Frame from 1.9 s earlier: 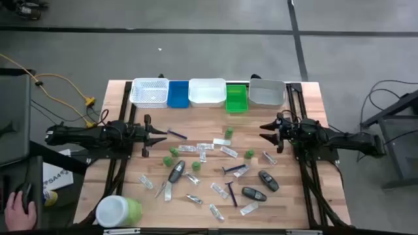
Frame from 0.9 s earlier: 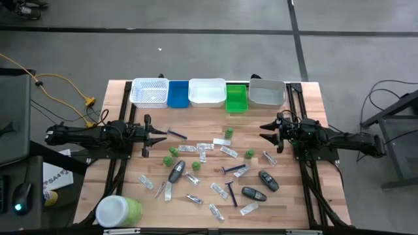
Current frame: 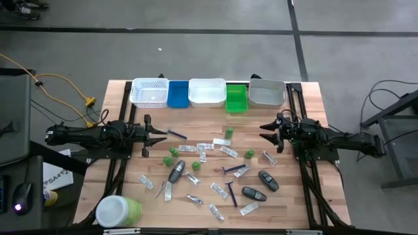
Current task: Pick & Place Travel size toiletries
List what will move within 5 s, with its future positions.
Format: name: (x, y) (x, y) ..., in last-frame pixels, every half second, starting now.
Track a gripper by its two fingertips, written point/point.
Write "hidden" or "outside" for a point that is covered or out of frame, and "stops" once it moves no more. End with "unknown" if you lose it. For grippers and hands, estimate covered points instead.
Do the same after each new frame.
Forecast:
small green bottle: (249, 154) (249, 154) (249, 154) (249, 154) (249, 154) (249, 154) (249, 154) (249, 154) (249, 154) (250, 137) (266, 106)
robot's right gripper: (259, 134)/(259, 128) (259, 133)/(260, 127) (257, 145)/(257, 137) (257, 152)/(257, 144) (255, 160)/(255, 147) (250, 158)/(250, 146) (248, 158)/(248, 145) (247, 156)/(248, 147) (247, 153)/(248, 150) (248, 139)/(249, 135) (266, 99)/(270, 98)

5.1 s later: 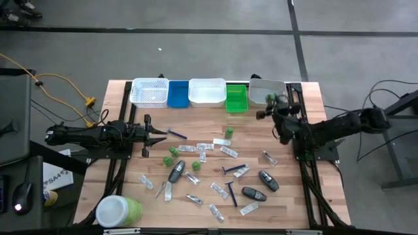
small green bottle: (270, 99) (277, 91) (278, 92) (275, 92) stops
robot's right gripper: (269, 94)/(274, 94) (277, 85)/(281, 86) (279, 85)/(282, 85) (276, 84)/(279, 85) (275, 85)/(278, 85) (273, 85)/(278, 86) (273, 83)/(282, 84) (259, 86)/(269, 83) (236, 127)/(238, 117) (231, 134)/(232, 124) (228, 135)/(229, 126)

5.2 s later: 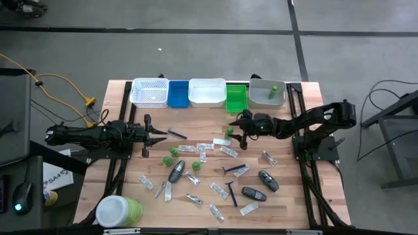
small green bottle: (229, 133) (229, 133) (228, 133) (230, 130) (240, 111) (253, 98) (267, 95) stops
robot's right gripper: (227, 135)/(229, 125) (226, 134)/(228, 125) (227, 132)/(228, 128) (227, 132)/(228, 129) (232, 113)/(234, 110) (257, 91)/(260, 90) (267, 91)/(270, 91) (268, 92)/(271, 92) (266, 93)/(271, 93) (265, 90)/(275, 90) (259, 95)/(268, 91)

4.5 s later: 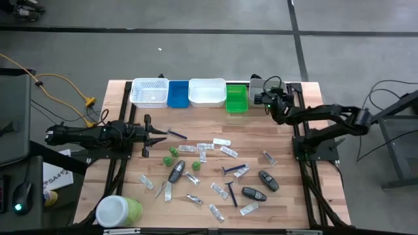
robot's left gripper: (167, 135)/(167, 139) (167, 135)/(167, 139) (167, 134)/(167, 138) (167, 132)/(167, 136) (168, 133)/(169, 139) (163, 150)/(162, 158) (160, 155)/(165, 159) (160, 149)/(167, 154) (164, 154)/(171, 159) (160, 158)/(167, 164) (161, 162)/(165, 171)
robot's right gripper: (265, 90)/(275, 90) (259, 95)/(268, 91) (248, 114)/(255, 106) (247, 118)/(253, 109) stops

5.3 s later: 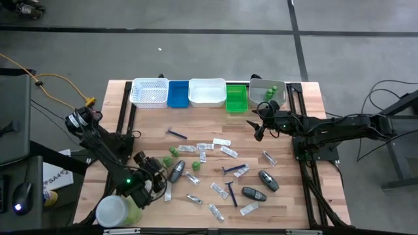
small green bottle: (168, 161) (168, 161) (168, 161) (168, 161) (168, 161) (168, 161) (166, 158) (166, 147) (183, 128) (191, 123) (199, 117)
robot's left gripper: (160, 162)/(165, 170) (162, 161)/(167, 168) (162, 161)/(168, 170) (166, 157)/(173, 166) (166, 156)/(174, 164) (167, 157)/(172, 162) (165, 157)/(167, 160) (166, 142)/(168, 145) (194, 122)/(195, 126) (209, 117)/(209, 120) (210, 117)/(210, 121)
robot's right gripper: (246, 121)/(252, 112) (247, 121)/(252, 112) (246, 121)/(252, 112) (247, 121)/(252, 112) (247, 121)/(252, 112) (247, 121)/(252, 112) (246, 122)/(251, 113) (233, 127)/(235, 117) (224, 122)/(226, 112) (212, 113)/(213, 103) (203, 116)/(203, 106)

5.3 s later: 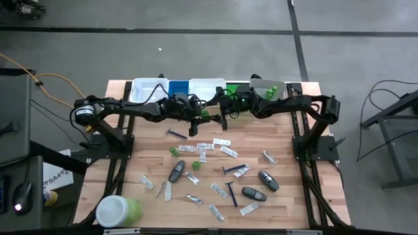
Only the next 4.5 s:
small green bottle: (204, 114) (204, 114) (204, 114) (219, 100) (250, 90) (259, 91) (262, 93) stops
robot's left gripper: (210, 117)/(210, 121) (210, 117)/(210, 121) (209, 115)/(210, 120) (202, 107)/(205, 116) stops
robot's right gripper: (203, 117)/(202, 106) (200, 117)/(200, 109) (200, 113)/(200, 110) (211, 95)/(212, 92) (248, 82)/(251, 80) (261, 86)/(265, 85) (262, 88)/(266, 88) stops

